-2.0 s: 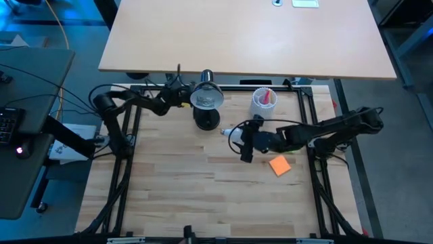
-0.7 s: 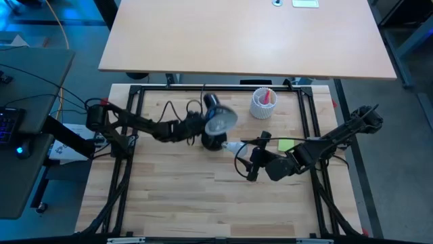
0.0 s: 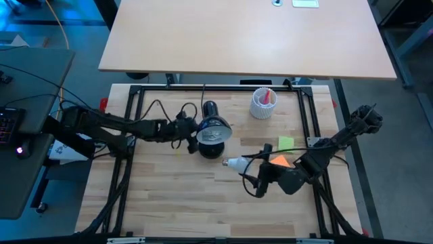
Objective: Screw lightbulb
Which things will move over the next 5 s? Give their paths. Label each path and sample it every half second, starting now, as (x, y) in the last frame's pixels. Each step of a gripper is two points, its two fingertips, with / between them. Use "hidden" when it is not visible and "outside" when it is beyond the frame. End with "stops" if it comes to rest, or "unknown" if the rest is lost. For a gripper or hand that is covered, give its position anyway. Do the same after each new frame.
black desk lamp: (213, 131) (216, 136) (216, 136) (217, 137) (219, 138) (220, 139) (220, 138) (214, 137) (212, 140) stops
white lightbulb: (237, 164) (237, 161) (237, 161) (240, 163) (242, 165) (245, 167) (245, 167) (244, 159) (238, 150) (231, 151) (228, 150)
robot's left gripper: (200, 126)/(203, 134) (210, 134)/(209, 142) (204, 153)/(203, 159) (215, 156)/(214, 162) (207, 132)/(207, 139) (219, 135)/(215, 144) (220, 136)/(220, 139) (209, 132)/(210, 135) (197, 132)/(201, 141) (189, 118)/(191, 128) (198, 106)/(194, 116)
robot's right gripper: (238, 172)/(241, 156) (239, 169)/(243, 153) (239, 169)/(243, 153) (241, 171)/(245, 155) (248, 177)/(251, 161) (246, 175)/(250, 159) (246, 175)/(250, 159) (246, 169)/(251, 153) (238, 160)/(243, 144) (229, 163)/(233, 147) (229, 156)/(236, 142)

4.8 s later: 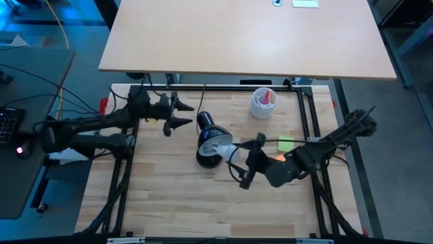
white lightbulb: (227, 151) (229, 149) (232, 146) (232, 151) (232, 153) (232, 153) (234, 155) (235, 153) stops
robot's left gripper: (194, 110)/(193, 121) (205, 109)/(200, 118) (196, 123)/(187, 131) (193, 109)/(190, 120) (206, 114)/(199, 124) (209, 126)/(198, 136) (211, 131)/(199, 140) (206, 132)/(196, 143) (203, 127)/(195, 141) (206, 121)/(200, 135) (205, 121)/(199, 133)
robot's right gripper: (227, 160)/(233, 145) (229, 155)/(235, 141) (231, 152)/(238, 138) (232, 158)/(237, 143) (233, 161)/(238, 146) (233, 161)/(238, 146) (236, 164)/(239, 149) (237, 159)/(242, 144) (237, 155)/(242, 140) stops

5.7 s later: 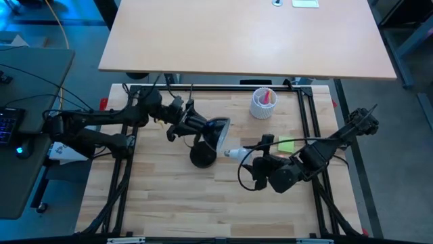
black desk lamp: (207, 139) (205, 136) (205, 137) (207, 136) (209, 135) (211, 134) stops
white lightbulb: (239, 155) (232, 152) (225, 144) (219, 135) (219, 132) (219, 130) stops
robot's left gripper: (206, 120)/(201, 130) (203, 122)/(194, 131) (208, 123)/(198, 130) (211, 121)/(202, 128) stops
robot's right gripper: (241, 162)/(243, 147) (234, 161)/(239, 146) (225, 150)/(231, 135) (216, 138)/(223, 126) (218, 132)/(223, 120) (217, 126)/(223, 114) (213, 131)/(222, 120) (210, 129)/(219, 123) (210, 123)/(217, 123) (210, 126)/(217, 123) (213, 127)/(220, 119)

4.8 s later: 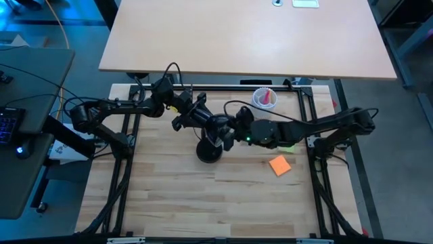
black desk lamp: (212, 134) (212, 134) (210, 135) (208, 134) (208, 129) (209, 120) (210, 116) (212, 115) (212, 113) (210, 111) (210, 109)
white lightbulb: (219, 127) (219, 128) (217, 129) (217, 130) (218, 129) (222, 129) (227, 135) (236, 137) (243, 140) (245, 140) (244, 137)
robot's left gripper: (213, 120)/(205, 129) (214, 119)/(206, 128) (209, 123)/(200, 131) (206, 123)/(194, 130) (204, 110)/(195, 118) (204, 99)/(196, 107) (205, 98)/(198, 105) (206, 95)/(201, 102) (206, 97)/(200, 105) (196, 90)/(196, 98) (177, 94)/(182, 103)
robot's right gripper: (211, 127)/(219, 119) (214, 126)/(221, 118) (214, 133)/(221, 123) (215, 135)/(222, 124) (215, 138)/(222, 126) (218, 140)/(225, 127) (226, 144)/(232, 131) (233, 145)/(240, 132) (240, 143)/(248, 132) (237, 147)/(244, 138) (235, 147)/(242, 136)

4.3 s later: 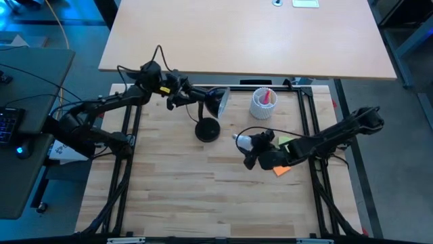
black desk lamp: (210, 111) (210, 110) (210, 109) (211, 107) (214, 107) (216, 113) (217, 120) (217, 125) (218, 130) stops
white lightbulb: (246, 142) (245, 138) (243, 135) (243, 133) (242, 134) (238, 139) (236, 140) (233, 139) (230, 137) (229, 135) (229, 132)
robot's left gripper: (200, 93)/(197, 101) (175, 86)/(181, 94) (185, 96)/(192, 106) (200, 94)/(207, 104) (209, 98)/(215, 107) (214, 104)/(217, 109) (213, 114)/(215, 117) (212, 120)/(215, 125) (202, 127)/(206, 139) (198, 114)/(201, 125) (204, 95)/(202, 107)
robot's right gripper: (239, 146)/(247, 136) (237, 149)/(244, 139) (236, 145)/(243, 133) (240, 140)/(247, 128) (237, 141)/(244, 129) (235, 145)/(242, 133) (232, 148)/(239, 134) (225, 143)/(234, 130) (225, 143)/(234, 130) (225, 143)/(233, 130) (224, 136)/(234, 124)

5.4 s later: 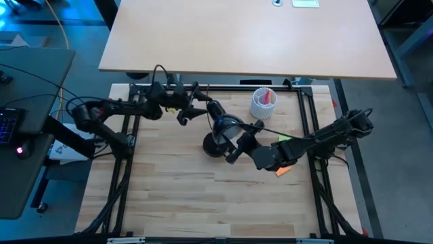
white lightbulb: (233, 132) (236, 133) (236, 132) (237, 132) (235, 126) (236, 125) (237, 124) (234, 123) (232, 122) (229, 122) (227, 121)
robot's left gripper: (213, 100)/(208, 111) (210, 112)/(203, 123) (213, 110)/(208, 121) (215, 115)/(210, 127) (217, 135)/(212, 148) (209, 110)/(209, 123) (211, 111)/(208, 125) (211, 115)/(208, 129) stops
robot's right gripper: (223, 133)/(233, 121) (227, 134)/(237, 123) (225, 131)/(235, 119) (224, 128)/(236, 120) (224, 121)/(232, 120) (225, 119)/(231, 122) (228, 115)/(230, 122) (225, 117)/(228, 124) (220, 115)/(224, 120) (216, 117)/(221, 122) (212, 119)/(217, 124)

